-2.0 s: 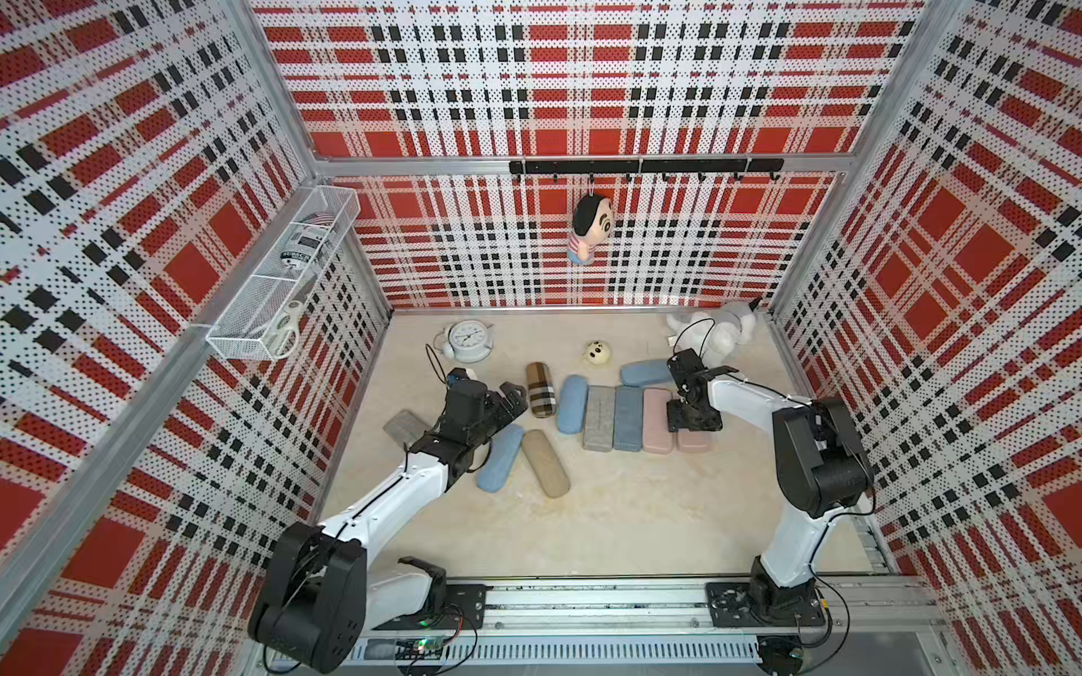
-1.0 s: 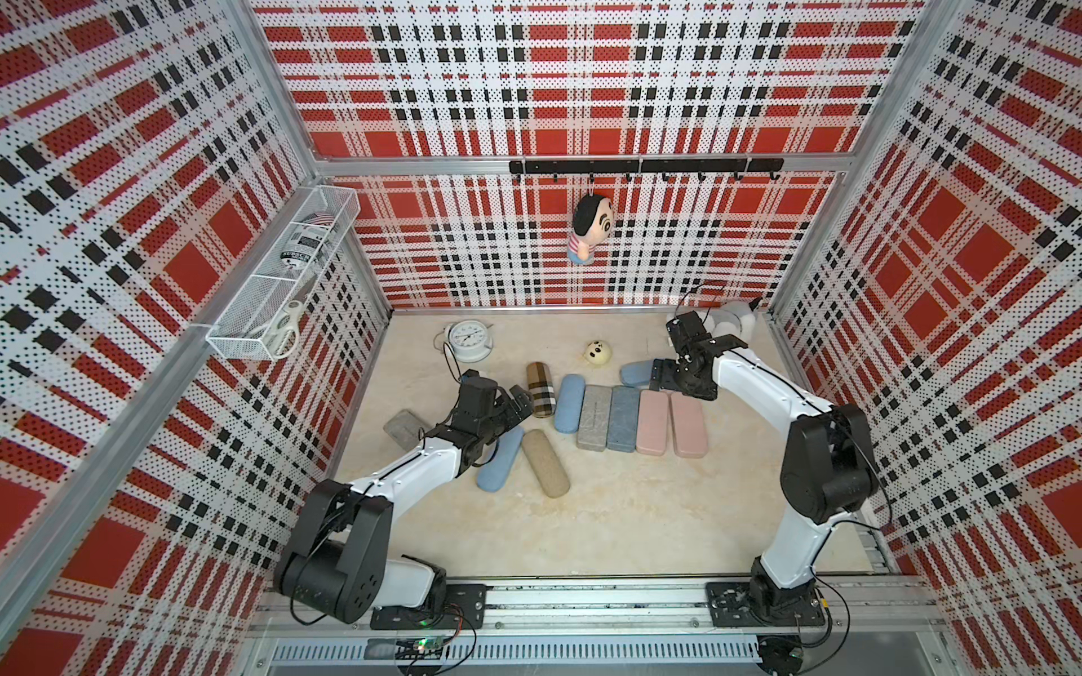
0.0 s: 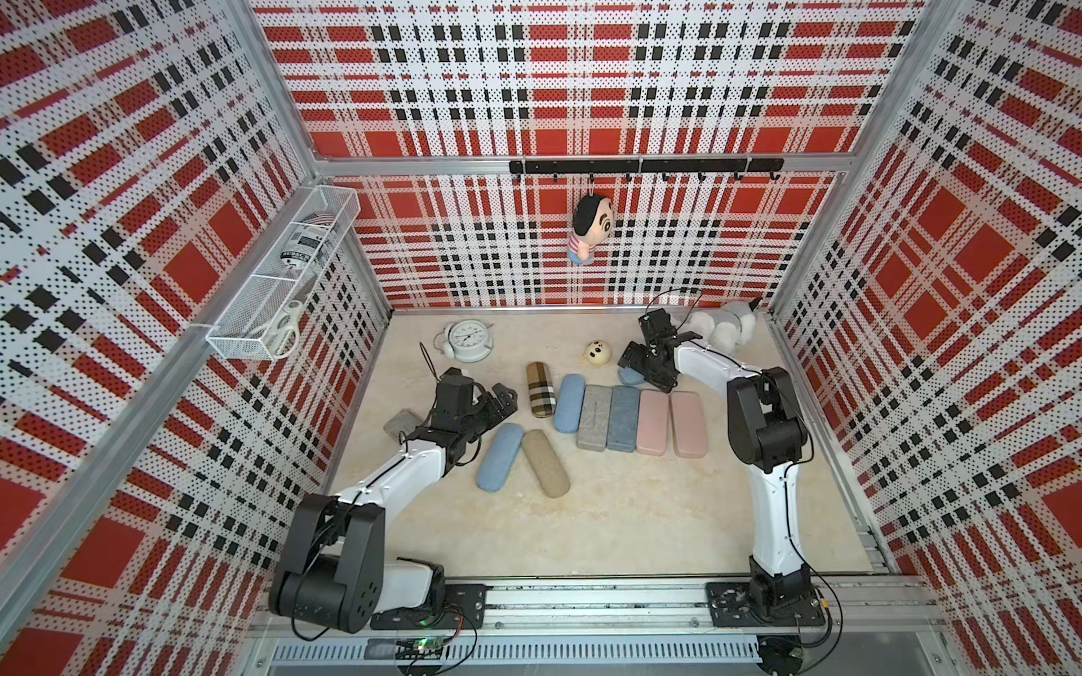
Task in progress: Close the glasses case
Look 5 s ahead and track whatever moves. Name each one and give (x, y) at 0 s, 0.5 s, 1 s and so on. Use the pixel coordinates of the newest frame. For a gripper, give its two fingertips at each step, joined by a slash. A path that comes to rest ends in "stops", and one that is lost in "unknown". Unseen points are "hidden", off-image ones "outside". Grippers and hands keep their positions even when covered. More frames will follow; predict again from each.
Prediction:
blue oval glasses case: (647, 370) (643, 365) (642, 363) (647, 374) (652, 385) (670, 460) (662, 489) (650, 486) stops
robot's left gripper: (487, 416)/(516, 394) (487, 423)/(517, 401) (488, 424)/(517, 402) (490, 424)/(519, 401) (497, 417)/(526, 396) (494, 422)/(525, 401) (496, 425)/(527, 405) (496, 426)/(527, 405) (496, 426)/(527, 405) (449, 424)/(478, 396) (424, 443)/(452, 412)
robot's right gripper: (624, 364)/(655, 382) (620, 358)/(651, 374) (632, 363)/(652, 372) (631, 361)/(652, 369) (639, 355)/(664, 360) (664, 474)/(693, 478) (647, 501)/(675, 504) (631, 489)/(661, 491) (629, 473)/(666, 473) (556, 466)/(594, 451) (532, 474)/(568, 457)

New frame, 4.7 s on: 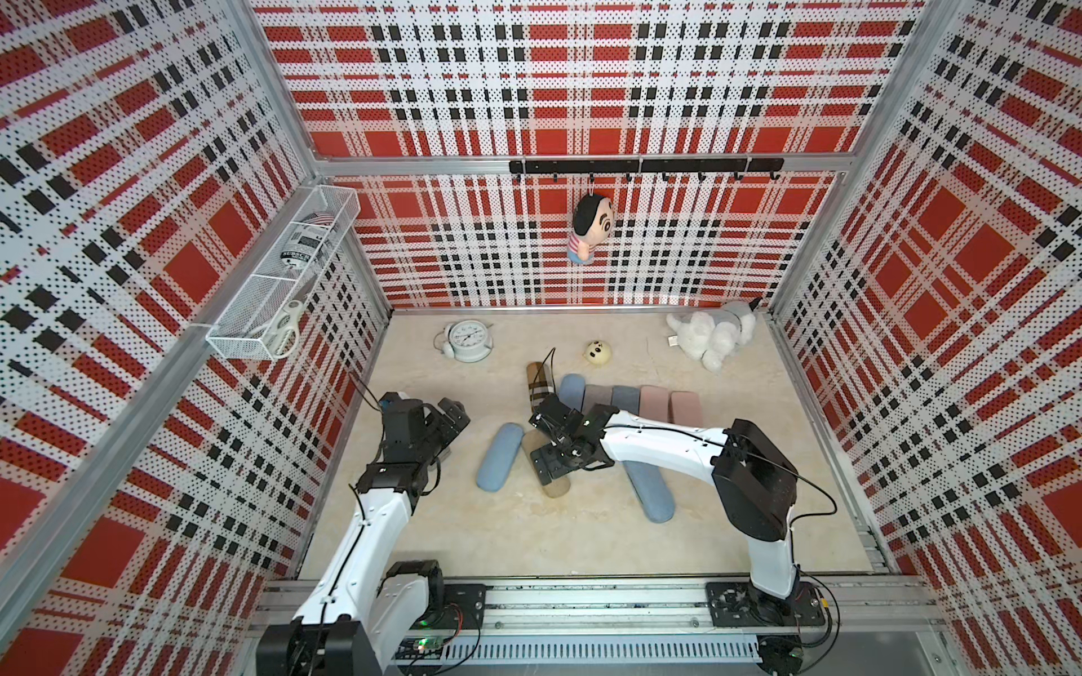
tan oval glasses case: (544, 463) (560, 473) (575, 483) (593, 492) (615, 499) stops
blue oval glasses case: (499, 456) (499, 456) (499, 456) (499, 456) (499, 456) (499, 456) (501, 456) (504, 458) (508, 458) (541, 480) (581, 498)
robot's left gripper: (433, 436)/(461, 406) (426, 442)/(453, 412) (430, 444)/(457, 414) (438, 446)/(464, 417) (453, 446)/(481, 419) (464, 450)/(495, 426) (481, 463)/(518, 445) (480, 457)/(519, 443) (493, 460)/(519, 452) (523, 480)/(551, 475) (566, 499)/(595, 493)
robot's right gripper: (540, 470)/(577, 454) (526, 477)/(560, 460) (545, 482)/(568, 471) (594, 508)/(621, 502) (603, 506)/(634, 502) (594, 488)/(636, 482) (579, 405)/(623, 401) (556, 380)/(598, 373) (560, 377)/(602, 372) (576, 391)/(617, 385) (611, 382)/(655, 380)

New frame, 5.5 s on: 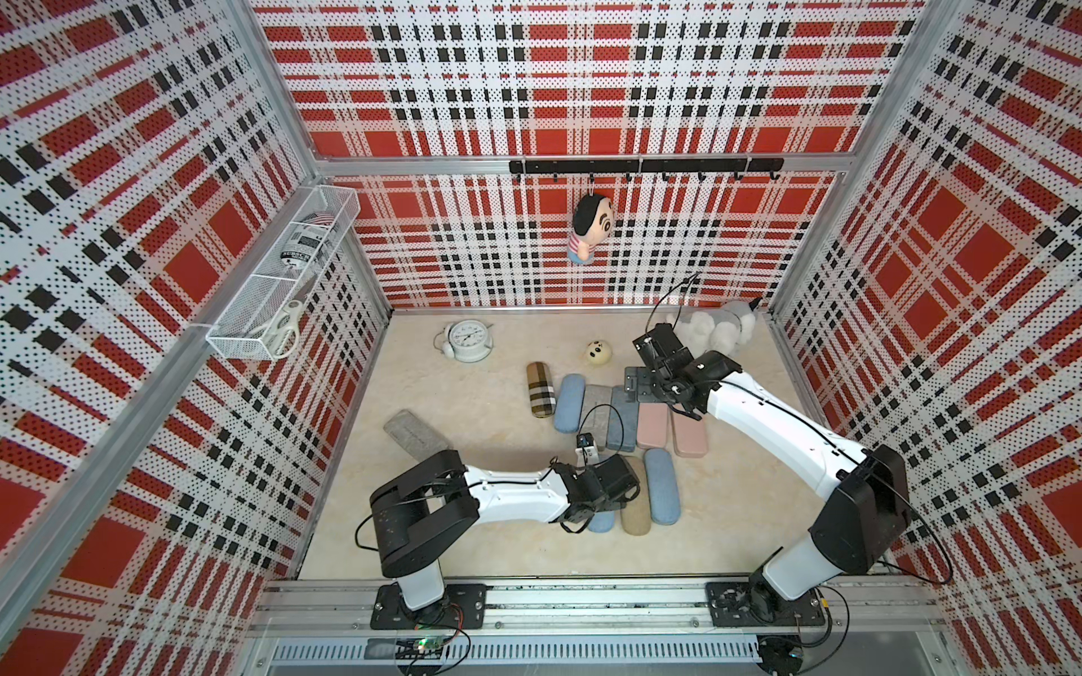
brown plaid glasses case: (539, 389) (539, 389) (539, 389) (539, 389) (539, 389) (539, 389) (536, 390) (534, 399) (548, 457) (563, 481) (573, 485)
robot's left gripper: (585, 493)/(618, 488) (566, 473)/(607, 464) (483, 427)/(521, 406) (504, 405)/(541, 391) (518, 396)/(553, 385) (527, 394)/(552, 387) (526, 394)/(549, 387) (513, 391)/(538, 383) (537, 468)/(565, 466) (554, 487)/(582, 487) (559, 486)/(593, 485)
robot's right gripper: (632, 384)/(677, 385) (624, 384)/(667, 384) (563, 388)/(602, 380) (594, 385)/(635, 384) (599, 386)/(640, 386) (599, 385)/(639, 384) (601, 385)/(642, 385) (608, 388)/(649, 389) (618, 383)/(661, 385) stops

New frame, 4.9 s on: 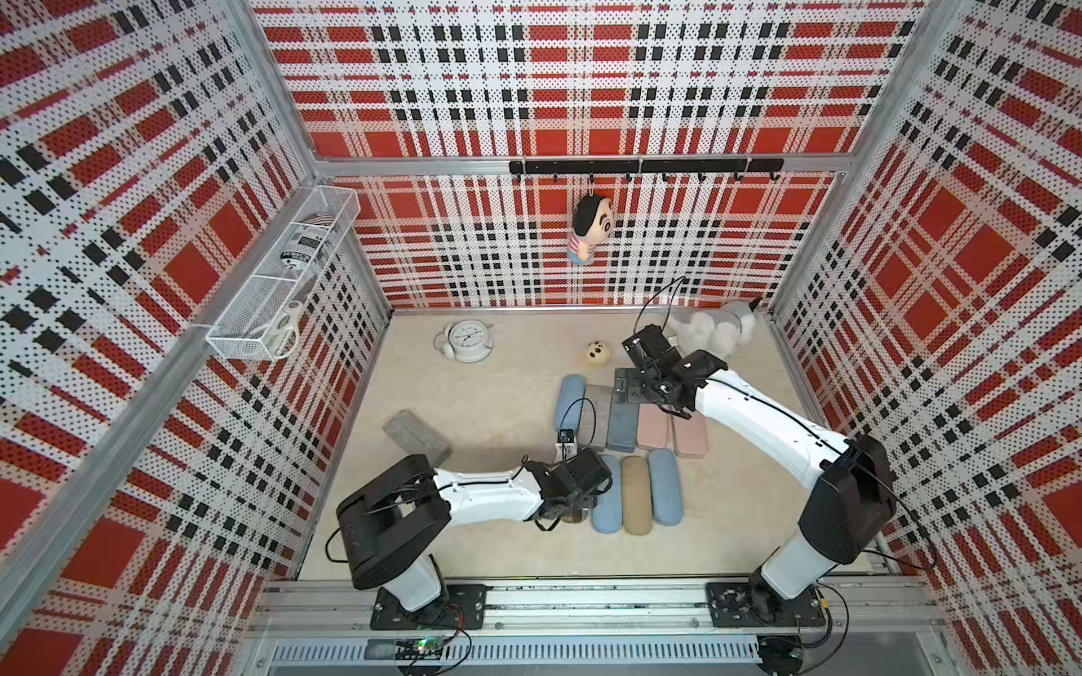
blue oval glasses case: (570, 402) (570, 402) (570, 402) (570, 402) (568, 402) (565, 402) (559, 401) (558, 402) (597, 402) (660, 422) (695, 475)
robot's left gripper: (560, 485)/(591, 485) (555, 478)/(595, 475) (484, 452)/(521, 431) (458, 459)/(494, 435) (460, 460)/(496, 437) (461, 461)/(497, 438) (461, 463)/(499, 441) (462, 462)/(499, 440) (459, 458)/(497, 434) (469, 448)/(505, 425) (483, 445)/(519, 423)
robot's right gripper: (622, 386)/(666, 387) (608, 377)/(651, 377) (546, 388)/(585, 384) (548, 411)/(586, 407) (546, 410)/(584, 406) (541, 408)/(578, 404) (538, 408)/(573, 403) (546, 409)/(569, 405) (559, 400)/(583, 396) (648, 426)/(678, 427) (698, 482)/(729, 488)

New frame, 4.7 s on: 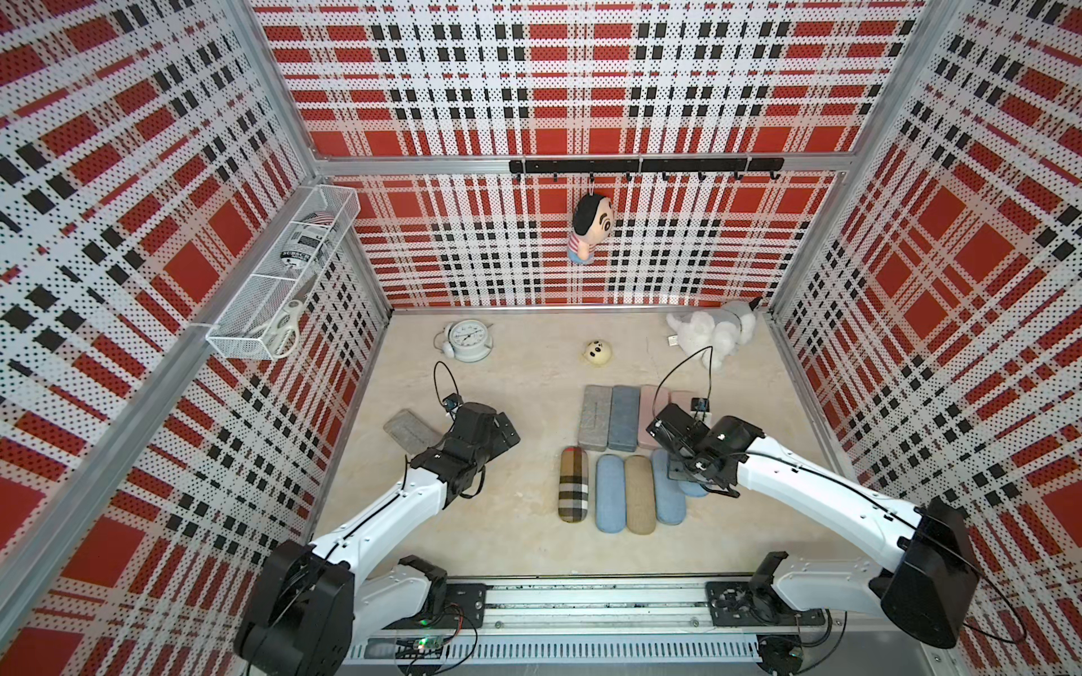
grey rectangular glasses case: (416, 438) (416, 438) (416, 438) (416, 438) (416, 438) (416, 438) (417, 438) (460, 422) (505, 405) (553, 401) (562, 405)
blue oval glasses case: (688, 463) (699, 482) (703, 495) stops
robot's left gripper: (474, 447)/(511, 425) (483, 444)/(519, 423) (487, 441)/(523, 420) (484, 441)/(521, 420) (436, 439)/(471, 410) (398, 447)/(431, 414) (403, 466)/(435, 435) (412, 457)/(438, 435) (483, 420)/(513, 409) (532, 410)/(563, 407) (553, 412)/(577, 412)
robot's right gripper: (679, 462)/(709, 466) (700, 490)/(730, 496) (690, 498)/(721, 504) (690, 500)/(726, 505) (673, 455)/(711, 461) (627, 437)/(663, 436) (612, 423)/(647, 421) (612, 423)/(647, 421) (613, 422)/(648, 420) (651, 412)/(688, 418) (655, 412)/(694, 420)

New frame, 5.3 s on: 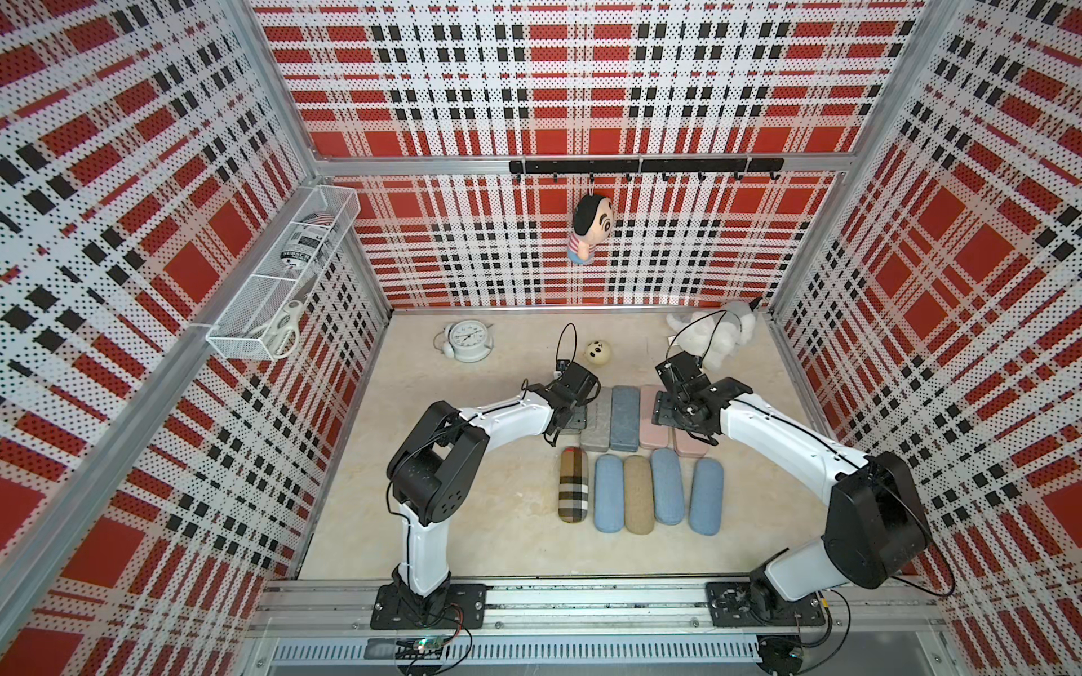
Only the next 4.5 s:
robot's left gripper: (552, 413)/(579, 414) (526, 389)/(553, 386) (546, 344)/(550, 343) (557, 356)/(559, 355) (562, 367)/(563, 367) (566, 373)/(568, 373) (550, 375)/(552, 375) (529, 379)/(531, 378) (523, 393)/(525, 392) (511, 389)/(513, 389)
robot's right gripper: (662, 411)/(696, 418) (712, 408)/(713, 408) (714, 417)/(715, 417) (717, 430)/(718, 430) (715, 429)/(716, 429) (709, 430)/(710, 430) (700, 418)/(701, 419) (695, 416)/(696, 416) (696, 414)/(696, 415) (741, 436)/(742, 436)

